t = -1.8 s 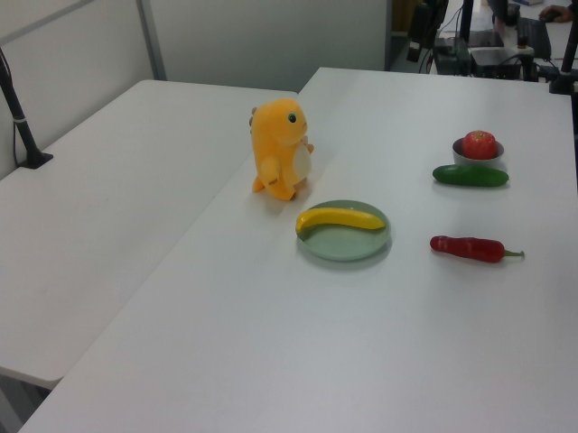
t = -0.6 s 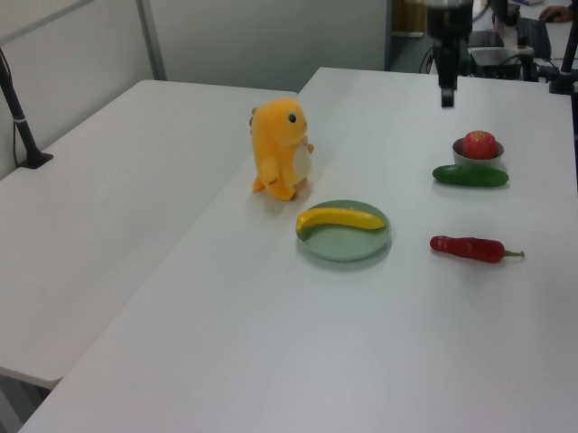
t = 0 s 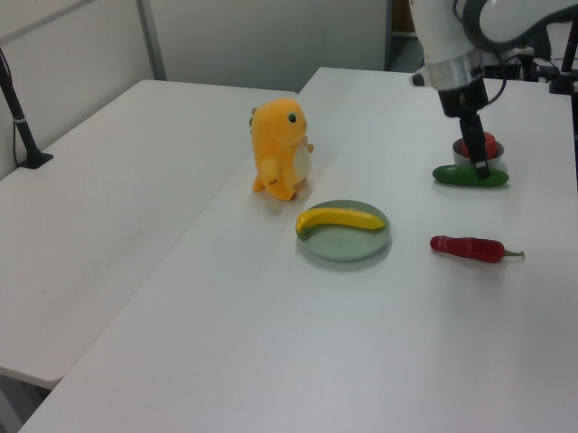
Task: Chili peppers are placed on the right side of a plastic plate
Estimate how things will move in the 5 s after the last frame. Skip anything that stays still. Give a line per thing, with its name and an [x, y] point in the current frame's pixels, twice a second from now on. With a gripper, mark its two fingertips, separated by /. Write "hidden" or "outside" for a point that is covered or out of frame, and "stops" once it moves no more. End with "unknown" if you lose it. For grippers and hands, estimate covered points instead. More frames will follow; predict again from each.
red chili pepper: [471, 249] [471, 249] [471, 249] [471, 249] [470, 249] [470, 249] [463, 230] [443, 189] [424, 150] [416, 141] [395, 137]
gripper: [480, 156]/[483, 176] [475, 201]/[479, 224] [474, 222]/[475, 246] [472, 229]/[473, 254] [474, 241]/[475, 258] [474, 245]/[475, 255] [471, 231]/[471, 241] [447, 185]/[446, 194] [429, 146]/[426, 153] [423, 140]/[420, 147] [399, 136]/[398, 142]

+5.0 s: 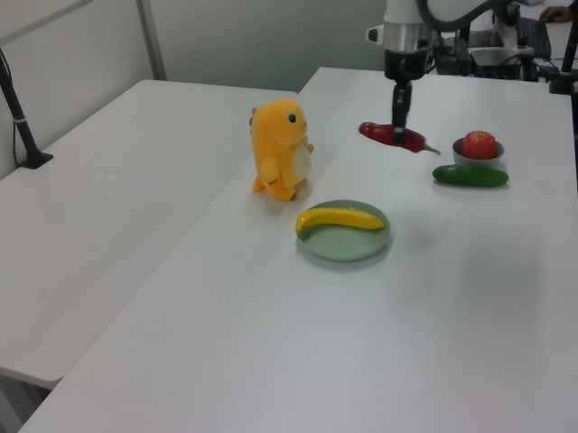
red chili pepper: [395, 137] [368, 148] [354, 160] [348, 172] [346, 186] [348, 193] stops
gripper: [399, 136]/[397, 142] [374, 146]/[373, 153] [360, 159]/[358, 166] [353, 173]/[352, 180] [350, 177]/[348, 186] [350, 171]/[347, 185] [348, 156]/[344, 174] [372, 113]/[365, 129] [412, 77]/[400, 91] [459, 54]/[444, 67] [467, 46]/[452, 59]

